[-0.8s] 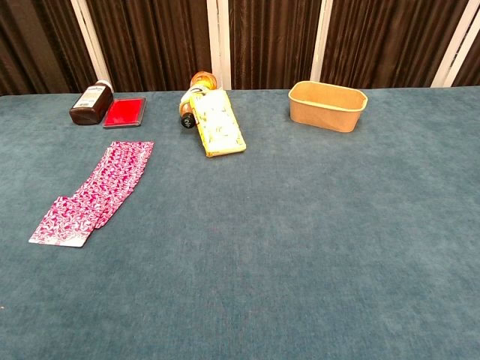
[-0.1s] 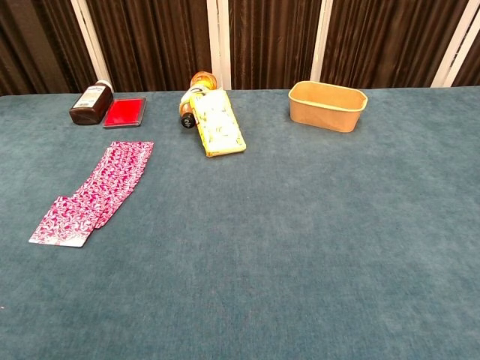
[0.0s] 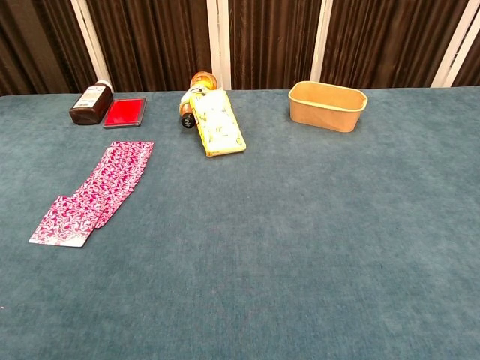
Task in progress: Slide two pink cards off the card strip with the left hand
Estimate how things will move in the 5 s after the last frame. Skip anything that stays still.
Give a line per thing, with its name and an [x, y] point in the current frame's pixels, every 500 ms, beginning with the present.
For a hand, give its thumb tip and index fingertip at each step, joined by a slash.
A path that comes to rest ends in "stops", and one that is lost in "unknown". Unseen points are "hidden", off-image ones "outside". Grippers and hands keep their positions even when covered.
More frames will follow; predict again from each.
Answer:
pink patterned card: [65, 227] [65, 227] [65, 227] [65, 227] [64, 229] [58, 236] [50, 245] [34, 260] [20, 271] stops
left robot hand: outside outside outside [4, 237]/[47, 208] [11, 248]/[66, 222] [8, 259]/[63, 233] [0, 269]/[55, 241] [0, 282]/[38, 255] [0, 292]/[15, 264] [0, 247]/[30, 217] [5, 233]/[55, 208]

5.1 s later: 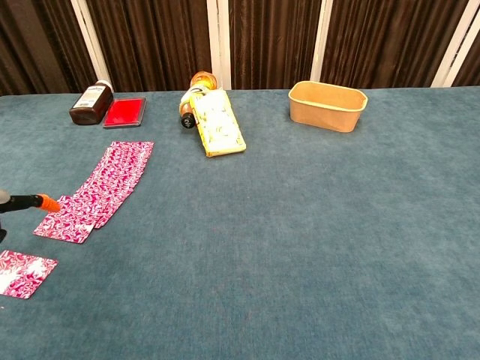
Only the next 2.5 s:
pink patterned card: [67, 223] [68, 224] [51, 226] [16, 227] hidden hidden
left robot hand: [6, 232]/[60, 209] [20, 241]/[71, 218] [11, 245]/[58, 222] outside outside outside

